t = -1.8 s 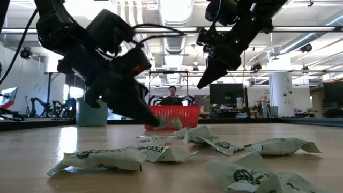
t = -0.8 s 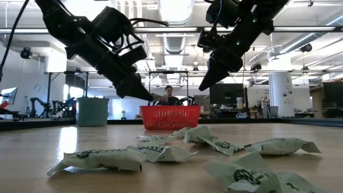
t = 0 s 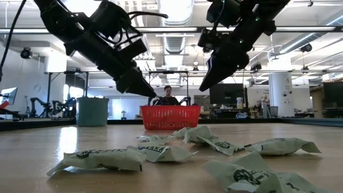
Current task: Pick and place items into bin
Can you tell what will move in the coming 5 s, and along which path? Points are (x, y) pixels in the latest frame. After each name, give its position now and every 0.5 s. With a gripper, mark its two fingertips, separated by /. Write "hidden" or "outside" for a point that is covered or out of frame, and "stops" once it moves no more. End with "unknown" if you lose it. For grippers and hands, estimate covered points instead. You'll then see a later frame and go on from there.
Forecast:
pale green snack packet: (185, 133) (185, 133) (185, 133) (185, 133) (184, 133) (179, 104) (175, 79) (176, 94) (175, 124) stops
robot's left gripper: (152, 91)/(154, 95) (135, 82)/(130, 80) (72, 78)/(42, 72) (49, 70)/(4, 61) (49, 71)/(5, 62) (49, 72)/(4, 63) (50, 75)/(6, 68) (53, 75)/(11, 69) (52, 75)/(11, 69) (24, 103)/outside outside
robot's right gripper: (202, 90)/(201, 90) (204, 82)/(200, 83) (197, 95)/(193, 95) (186, 126)/(181, 124) (191, 132)/(186, 130) (188, 127)/(188, 127) (181, 73)/(181, 73) (182, 94)/(182, 94) (182, 96)/(184, 94) (191, 72)/(192, 72) (198, 48)/(197, 48)

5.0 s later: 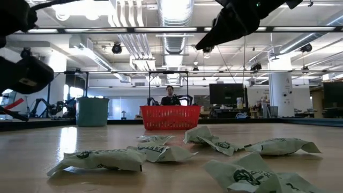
pale green snack packet: hidden hidden hidden hidden (4, 125) (97, 90) (145, 79) (157, 90) (160, 111) (160, 120) (160, 120)
robot's left gripper: outside outside outside outside outside (107, 80)/(107, 80) (150, 77)/(150, 77) (162, 90)/(162, 90) (163, 91)/(163, 93) (142, 97)/(140, 100) (120, 94)/(112, 96)
robot's right gripper: (198, 48)/(197, 48) (199, 51)/(198, 51) (200, 52)/(199, 52) (201, 53)/(200, 53) (201, 53)/(200, 53) (200, 52)/(200, 53) (201, 53)/(200, 53) (201, 54)/(200, 54) (203, 55)/(202, 55) (231, 67)/(229, 69) (321, 32)/(307, 42)

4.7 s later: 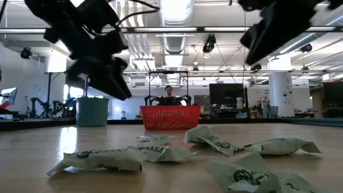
pale green snack packet: hidden hidden hidden hidden hidden hidden hidden (306, 107) (228, 89) (180, 88) (177, 111)
robot's left gripper: (130, 96)/(126, 98) (115, 97)/(106, 99) (114, 97)/(106, 99) (113, 99)/(104, 102) (112, 100)/(104, 102) (112, 101)/(104, 103) (112, 101)/(104, 103) (112, 101)/(104, 103) (115, 98)/(107, 100) stops
robot's right gripper: (253, 60)/(248, 64) outside outside outside outside outside outside (274, 89)/(274, 89) (212, 76)/(212, 76) (179, 81)/(179, 81) (176, 87)/(177, 87)

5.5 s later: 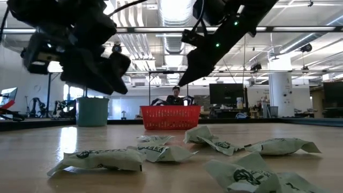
pale green snack packet: (155, 140) (155, 140) (156, 140) (155, 138) (163, 117) (167, 92) (166, 100) (164, 116) stops
robot's left gripper: (125, 92)/(114, 93) (150, 121)/(138, 124) (155, 138)/(141, 142) (148, 143)/(144, 144) (155, 121)/(155, 121) (160, 85)/(160, 85) (155, 95)/(155, 96) (154, 92)/(155, 97) (142, 80)/(142, 84) (135, 76)/(134, 80) (134, 78)/(133, 82)
robot's right gripper: (180, 85)/(182, 83) (200, 69)/(200, 68) (208, 62)/(208, 63) (211, 64)/(210, 65) (212, 66)/(211, 67) (213, 68)/(212, 68) (213, 69)/(213, 69) (215, 71)/(214, 72) (269, 82)/(266, 86) outside outside

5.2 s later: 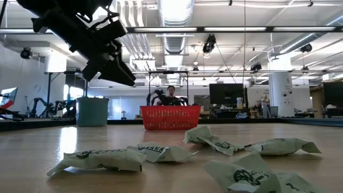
pale green snack packet: hidden hidden hidden hidden hidden hidden hidden hidden (271, 100) (214, 63) (189, 70)
robot's left gripper: (133, 78)/(133, 83) (134, 78)/(133, 83) (134, 78)/(133, 83) (134, 79)/(133, 83) (134, 79)/(133, 83) (134, 79)/(133, 83) (134, 79)/(133, 83) (134, 79)/(133, 83) (131, 82)/(130, 86) (125, 88)/(124, 92) (124, 90)/(123, 93)
robot's right gripper: outside outside outside outside outside outside outside outside (279, 107)/(279, 107) (208, 61)/(208, 61) (183, 68)/(183, 68)

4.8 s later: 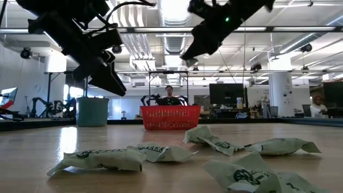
pale green snack packet: (190, 62) (188, 82) (186, 88) (185, 120) stops
robot's left gripper: (124, 90)/(123, 93) (124, 90)/(123, 93) (123, 91)/(122, 94) (118, 97)/(113, 97) (81, 57)/(57, 49) outside outside outside outside outside outside
robot's right gripper: (185, 58)/(185, 58) (182, 80)/(182, 80) (180, 86)/(181, 86) (186, 88)/(187, 87) (208, 82)/(207, 83) (214, 79)/(213, 80) (216, 82)/(216, 82) (217, 82)/(216, 83) stops

